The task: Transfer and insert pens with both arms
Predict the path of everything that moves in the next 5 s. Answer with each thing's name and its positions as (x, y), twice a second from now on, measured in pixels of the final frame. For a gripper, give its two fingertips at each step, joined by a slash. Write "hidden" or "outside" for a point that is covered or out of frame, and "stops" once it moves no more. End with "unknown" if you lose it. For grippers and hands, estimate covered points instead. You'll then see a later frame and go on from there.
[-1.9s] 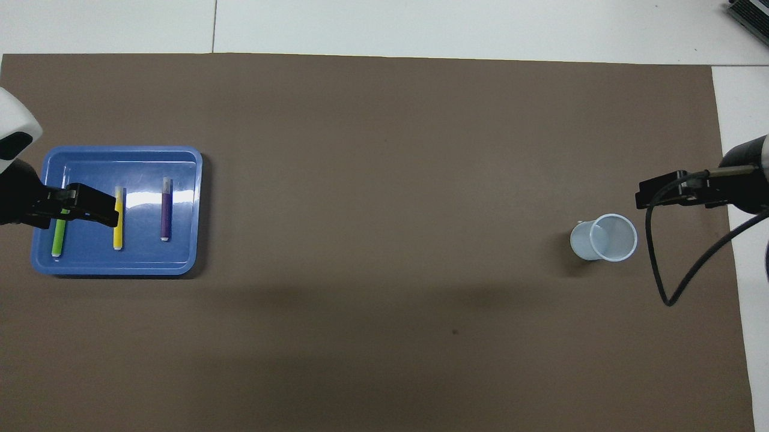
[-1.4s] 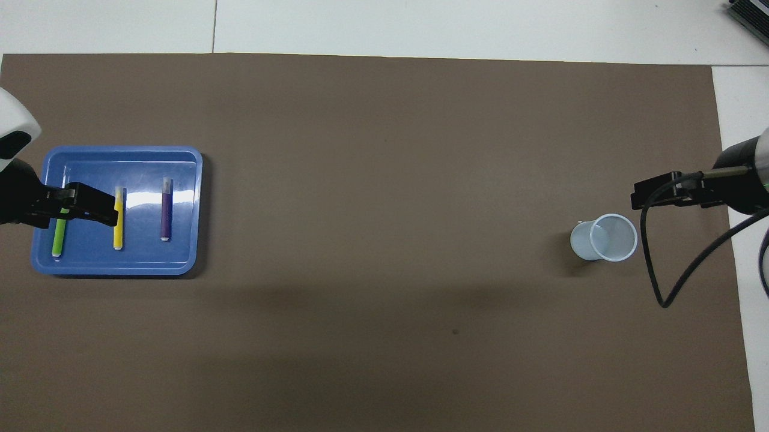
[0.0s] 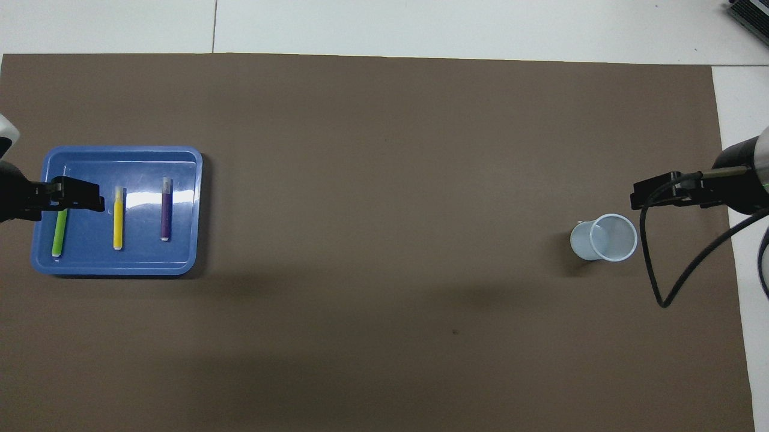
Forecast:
purple pen: (166, 209) (166, 209) (166, 209) (166, 209) (166, 209) (166, 209) (166, 209) (167, 209) (158, 202) (157, 195) (193, 184)
robot's left gripper: (98, 203)/(38, 213) (107, 212)/(52, 223) (127, 203)/(76, 213) (147, 193)/(102, 202) (168, 197)/(126, 205) (180, 204)/(143, 210) (173, 206)/(157, 209) (169, 207)/(161, 208) (164, 201)/(157, 203) (151, 188)/(142, 192) (196, 175)/(191, 183)
robot's right gripper: (701, 200)/(636, 201) (700, 200)/(636, 201) (692, 201)/(627, 204) (677, 204)/(615, 207) (644, 224)/(588, 220) (608, 232)/(556, 220) (590, 237)/(540, 223) (588, 236)/(539, 221) (574, 235)/(528, 214) (566, 237)/(522, 214) (551, 239)/(512, 213)

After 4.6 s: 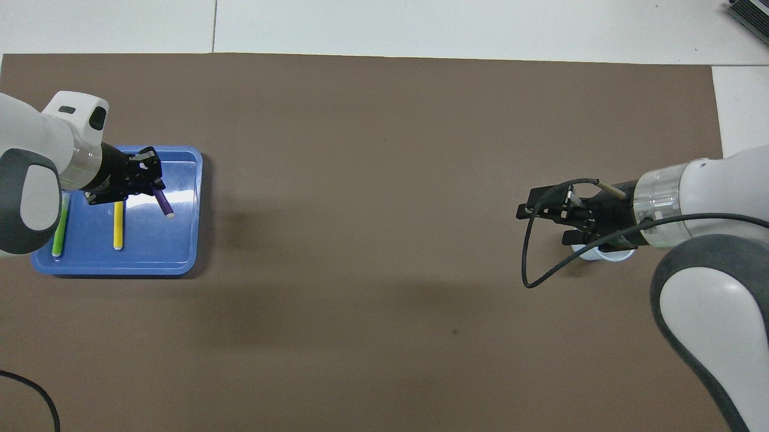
purple pen: (157, 193) (204, 182) (253, 193) (283, 205) (289, 210) (295, 212) (297, 214) (297, 215) (298, 215) (299, 213) (316, 217)
robot's left gripper: (159, 184)/(151, 189) (209, 173)/(205, 181) (262, 173)/(261, 183) (283, 201)/(284, 211) (290, 203)/(291, 214) (293, 204)/(295, 214) (297, 206)/(299, 216) (297, 206)/(299, 216) (298, 207)/(299, 217) (298, 207)/(299, 217) (296, 195)/(302, 229)
robot's right gripper: (562, 237)/(520, 213) (547, 240)/(509, 212) (498, 238)/(466, 200) (440, 234)/(410, 193) (377, 236)/(343, 202) (340, 227)/(307, 194) (322, 227)/(299, 205) (322, 218)/(304, 201) (316, 213)/(309, 206) (316, 213)/(309, 206) (327, 206)/(320, 199)

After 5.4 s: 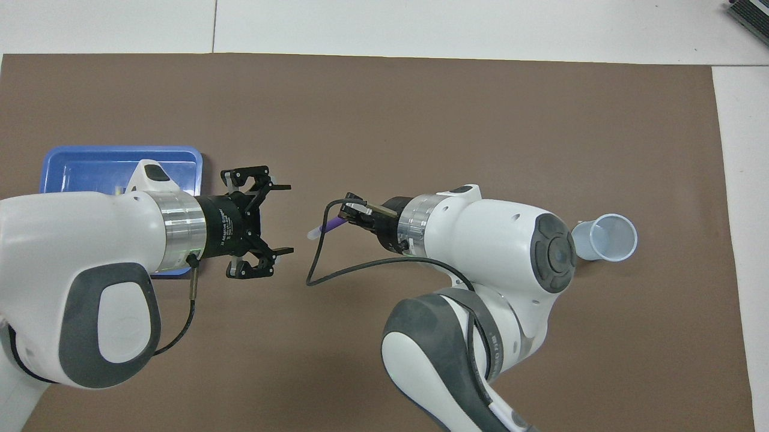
purple pen: (336, 222) (420, 235) (518, 233) hidden hidden hidden hidden hidden hidden hidden hidden
robot's left gripper: (284, 187)/(288, 245) (186, 200)/(172, 251) (118, 230)/(85, 269) (80, 248)/(28, 264) (72, 241)/(20, 247) (96, 220)/(49, 226) (112, 212)/(68, 217) (131, 211)/(91, 215) (133, 212)/(100, 215) (122, 210)/(114, 211) (128, 210)/(120, 211)
robot's right gripper: (350, 216)/(342, 212) (428, 230)/(418, 230) (516, 225)/(507, 229) (589, 211)/(581, 217) (610, 204)/(603, 211) (610, 210)/(603, 217) (622, 204)/(592, 229) (612, 201)/(571, 226) (553, 214)/(507, 219) (515, 226)/(472, 213) (478, 229)/(440, 203)

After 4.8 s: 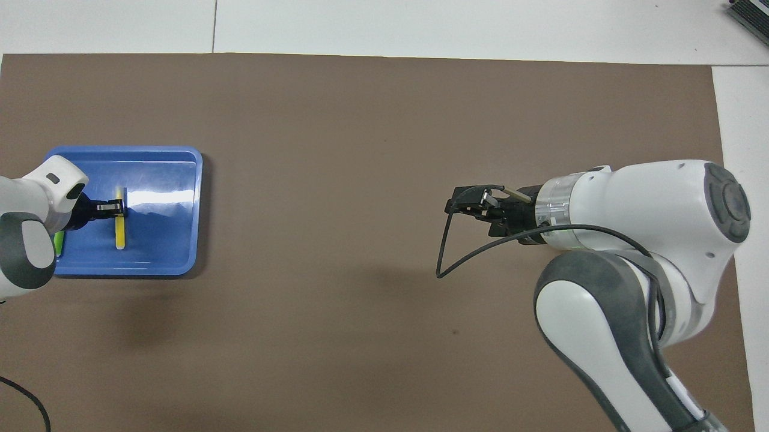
yellow pen: (120, 217) (126, 208) (143, 199) (183, 192) (223, 190) (265, 199) (297, 209) (299, 220) stops
robot's left gripper: (123, 210)/(115, 211) (130, 200)/(122, 202) (147, 188)/(140, 193) (178, 177)/(174, 186) (220, 182)/(220, 192) (259, 195)/(261, 205) (288, 206)/(291, 216) (293, 214)/(296, 225) stops
robot's right gripper: (489, 229)/(448, 207) (457, 230)/(422, 197) (443, 228)/(410, 193) (438, 228)/(406, 194) (438, 227)/(406, 193) (400, 215)/(370, 180) (366, 226)/(335, 194) (338, 223)/(307, 193) (326, 218)/(301, 193) (313, 222)/(295, 204) (310, 218)/(303, 211)

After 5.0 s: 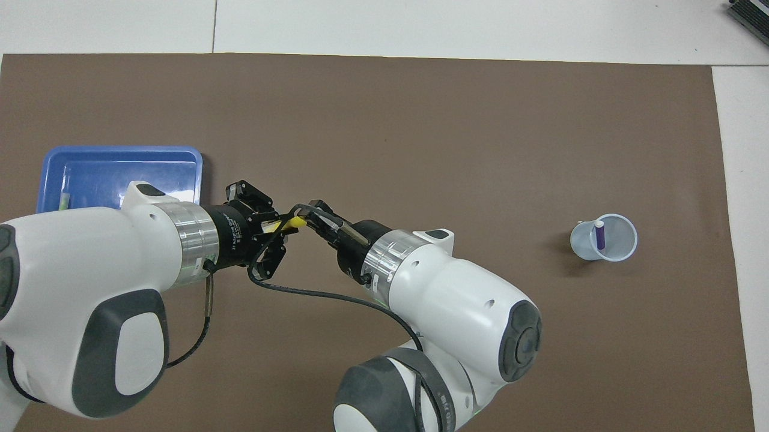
yellow pen: (294, 222) (293, 221) (323, 229) (407, 238) (514, 236) (602, 219) (614, 212) (607, 231) stops
robot's left gripper: (288, 216)/(291, 227) (284, 209)/(293, 237) (261, 191)/(272, 249) (196, 205)/(185, 259) (131, 229)/(96, 266) (99, 239)/(53, 255) (92, 227)/(47, 235) (100, 218)/(57, 220) (92, 213)/(51, 214) (94, 214)/(53, 215) (90, 213)/(59, 214)
robot's right gripper: (310, 218)/(303, 211) (312, 216)/(305, 209) (337, 221)/(329, 217) (416, 229)/(406, 228) (516, 224)/(506, 228) (612, 206)/(604, 213) (610, 197)/(602, 203) (617, 210)/(607, 218) (632, 197)/(594, 226) (596, 201)/(549, 219) (560, 215)/(512, 215)

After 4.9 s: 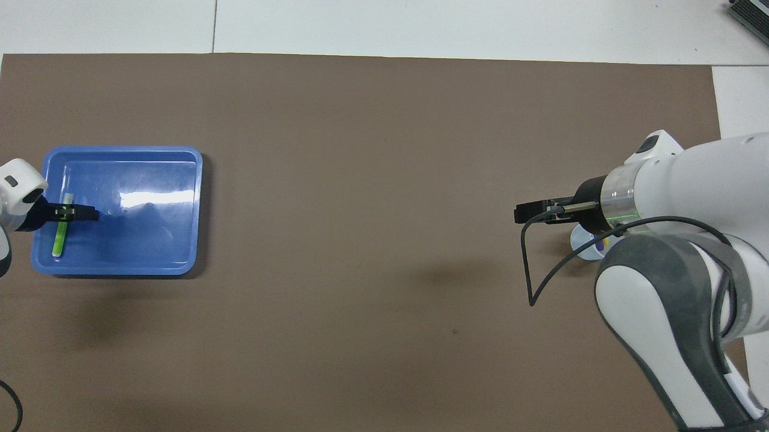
green pen: (63, 224) (64, 224) (71, 224) (72, 224) (87, 213) (108, 207) (156, 192) (195, 197) (268, 212) (304, 228) (298, 233)
robot's left gripper: (91, 214)/(58, 215) (86, 213)/(59, 213) (73, 212)/(66, 212) (75, 213)/(67, 213) (90, 200)/(83, 202) (109, 192)/(102, 196) (156, 179)/(151, 186) (192, 187)/(190, 197) (257, 204)/(258, 214) (292, 224)/(295, 234) (291, 227)/(294, 237)
robot's right gripper: (566, 213)/(518, 216) (535, 218)/(487, 212) (511, 222)/(463, 212) (480, 227)/(435, 207) (461, 229)/(421, 199) (451, 229)/(414, 196) (452, 227)/(416, 193) (452, 228)/(416, 195) (439, 225)/(403, 191) (393, 248)/(352, 216) (361, 252)/(322, 222)

